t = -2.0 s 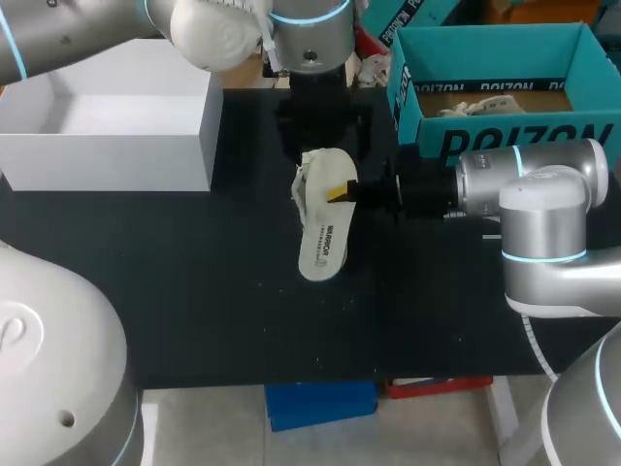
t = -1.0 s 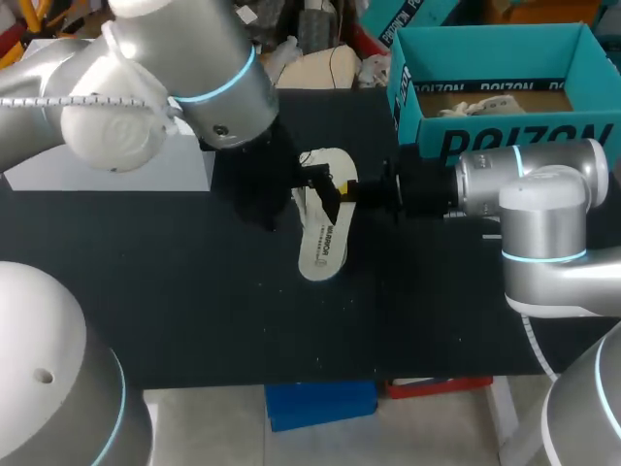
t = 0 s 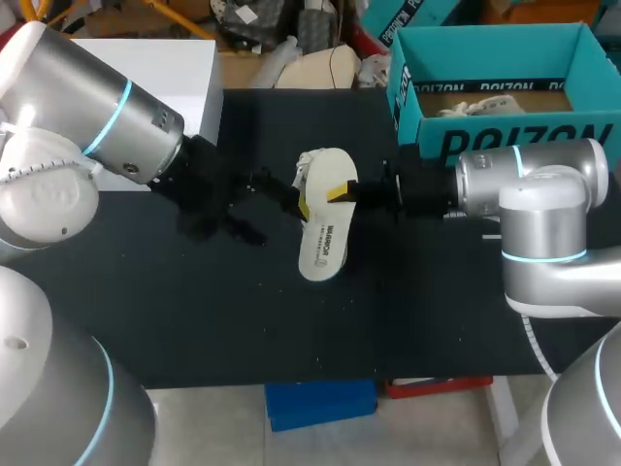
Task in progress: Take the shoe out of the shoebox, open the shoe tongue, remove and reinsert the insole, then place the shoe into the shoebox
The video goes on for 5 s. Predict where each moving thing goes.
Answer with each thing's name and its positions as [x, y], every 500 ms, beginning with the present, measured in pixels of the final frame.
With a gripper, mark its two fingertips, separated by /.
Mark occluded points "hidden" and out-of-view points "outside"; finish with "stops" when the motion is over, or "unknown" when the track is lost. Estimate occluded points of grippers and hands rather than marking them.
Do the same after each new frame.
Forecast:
white insole: [327, 214] [327, 214] [327, 214] [327, 214] [327, 214] [327, 214] [328, 213] [310, 223] [292, 234] [278, 236] [267, 250]
robot's left gripper: [307, 219]/[269, 241] [292, 205]/[272, 238] [286, 215]/[279, 247] [285, 217]/[285, 249] [310, 215]/[313, 238] [334, 210]/[335, 223] [341, 213]/[341, 215] [341, 226]/[340, 228] [306, 239]/[304, 241] [290, 241]/[289, 244] [280, 257]/[279, 259]
robot's right gripper: [326, 199]/[326, 200] [326, 199]/[326, 200] [326, 199]/[326, 200] [326, 199]/[326, 200] [326, 199]/[326, 200] [326, 199]/[326, 200] [326, 198]/[327, 200] [331, 182]/[338, 202] [334, 180]/[354, 211] [338, 180]/[359, 211] [337, 186]/[361, 217]

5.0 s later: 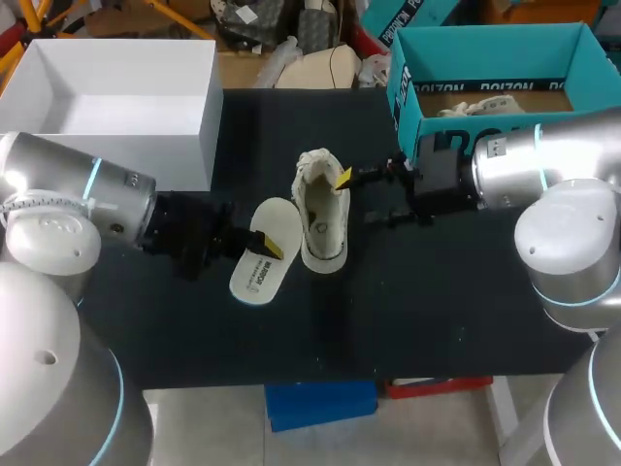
white insole: [267, 250] [278, 258] [291, 251] [305, 242] [316, 231] [324, 220] [327, 221] [327, 225] [326, 220] [326, 217] [326, 212]
robot's left gripper: [280, 257]/[279, 259] [290, 266]/[288, 268] [302, 260]/[300, 262] [313, 253]/[311, 255] [324, 243]/[322, 245] [336, 229]/[334, 231] [338, 225]/[331, 232] [330, 230]/[316, 245] [320, 247]/[318, 249] [322, 238]/[321, 240] [321, 233]/[319, 235]
robot's right gripper: [337, 186]/[361, 217] [350, 201]/[377, 233] stops

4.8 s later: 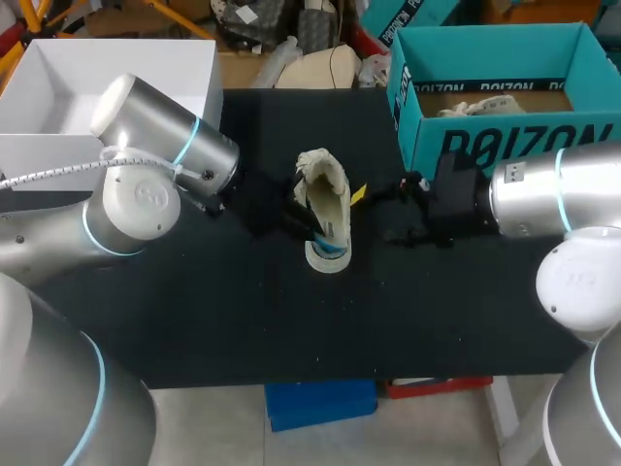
robot's left gripper: [324, 236]/[322, 238] [319, 227]/[318, 229] [319, 233]/[317, 235] [331, 224]/[316, 234] [336, 207]/[305, 226] [317, 221]/[315, 222] [319, 231]/[319, 231] [322, 241]/[322, 241] [330, 218]/[330, 218] [314, 173]/[314, 173] [306, 146]/[306, 146]

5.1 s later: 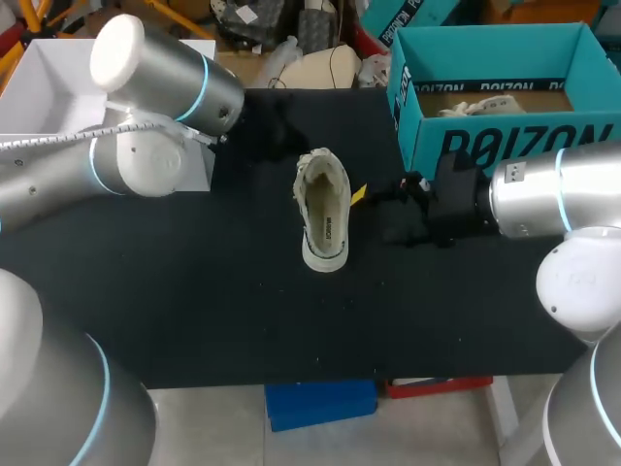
robot's left gripper: [310, 150]/[310, 150] [327, 158]/[327, 158] [318, 184]/[318, 184] [320, 186]/[319, 187] [267, 175]/[258, 205] [236, 175]/[236, 215] [240, 193]/[233, 233] [219, 184]/[214, 225] stops
robot's right gripper: [353, 203]/[380, 235] [353, 203]/[380, 235] [353, 203]/[380, 235] [353, 203]/[380, 235] [353, 203]/[380, 235] [353, 203]/[380, 235] [353, 203]/[380, 235] [353, 203]/[380, 235] [353, 203]/[380, 235] [353, 206]/[381, 237] [350, 187]/[387, 212]

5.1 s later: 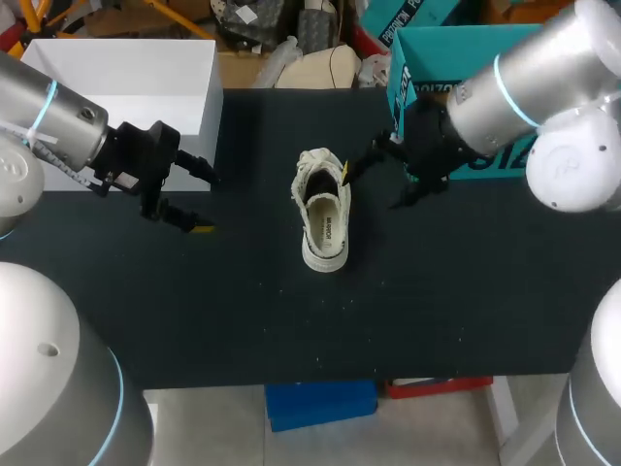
white canvas shoe: [323, 209] [323, 209] [323, 209] [323, 209] [323, 209] [324, 209] [325, 210] [351, 156] [373, 112] [390, 102] [457, 66]
white insole: [324, 217] [324, 217] [324, 217] [324, 217] [324, 217] [326, 217] [328, 217] [356, 163] [380, 120] [384, 118] hidden
robot's right gripper: [345, 183]/[384, 205] [319, 183]/[366, 189] [323, 183]/[372, 178] [329, 181]/[366, 174] [337, 199]/[358, 195] [339, 209]/[358, 206] [346, 207]/[346, 207] [365, 167]/[366, 166] [387, 94]/[388, 93] [387, 95]/[387, 94] [459, 50]/[459, 49]

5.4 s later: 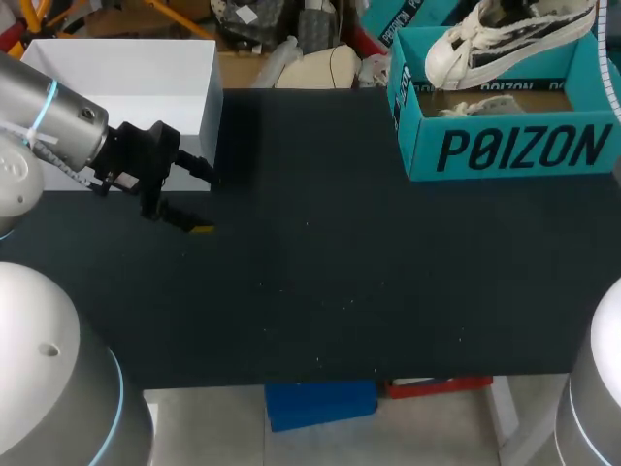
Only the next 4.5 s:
white canvas shoe: [510, 37] [514, 33] [515, 30] [511, 33] [504, 46] [496, 66] [489, 84] [488, 87] stops
robot's right gripper: [504, 13]/[504, 12] [517, 8]/[516, 7] [515, 13]/[515, 13] [509, 16]/[509, 16] [502, 30]/[502, 29] [491, 53]/[491, 52] [486, 74]/[486, 74] [482, 84]/[482, 79] [487, 75]/[485, 58] [482, 54]/[481, 37]

